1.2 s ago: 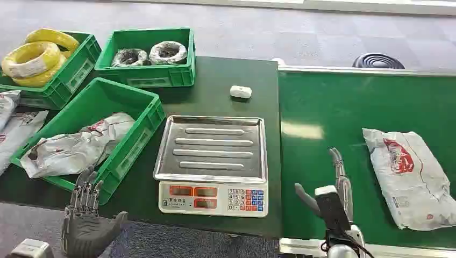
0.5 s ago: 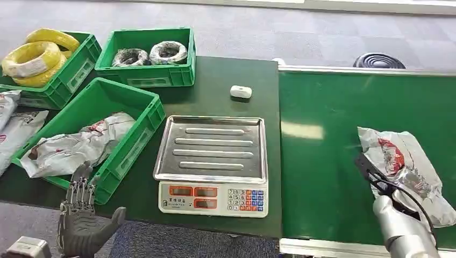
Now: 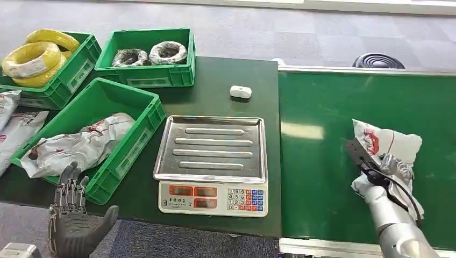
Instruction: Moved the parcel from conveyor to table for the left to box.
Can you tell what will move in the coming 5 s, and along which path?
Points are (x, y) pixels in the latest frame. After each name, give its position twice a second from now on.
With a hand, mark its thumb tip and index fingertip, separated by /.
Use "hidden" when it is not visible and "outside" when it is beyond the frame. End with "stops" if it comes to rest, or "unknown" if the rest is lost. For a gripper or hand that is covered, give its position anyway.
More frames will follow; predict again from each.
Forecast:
white parcel with red print: (390, 167) (341, 104) (212, 98) (203, 130) (203, 138) (214, 143) (228, 141) (242, 137) (231, 118) (128, 40) (107, 86)
white parcel with red print: hidden hidden hidden hidden hidden (455, 144) (454, 151) (452, 160) (451, 167) (449, 174) (446, 176)
left robot hand: (115, 207)/(76, 163) (107, 203)/(62, 160) (124, 197)/(87, 148) (124, 194)/(88, 146) (121, 193)/(83, 146) (179, 184)/(157, 137) (214, 166)/(199, 132) (241, 145)/(229, 128) (217, 118)/(199, 106) (111, 51)/(88, 36) (87, 79)/(50, 57)
right robot hand: (371, 158)/(387, 155) (338, 114)/(353, 100) (242, 111)/(246, 86) (222, 131)/(225, 90) (218, 136)/(223, 92) (249, 147)/(266, 97) (288, 157)/(322, 107) (328, 166)/(378, 118) (331, 165)/(380, 120) (331, 180)/(377, 141) (331, 183)/(375, 145)

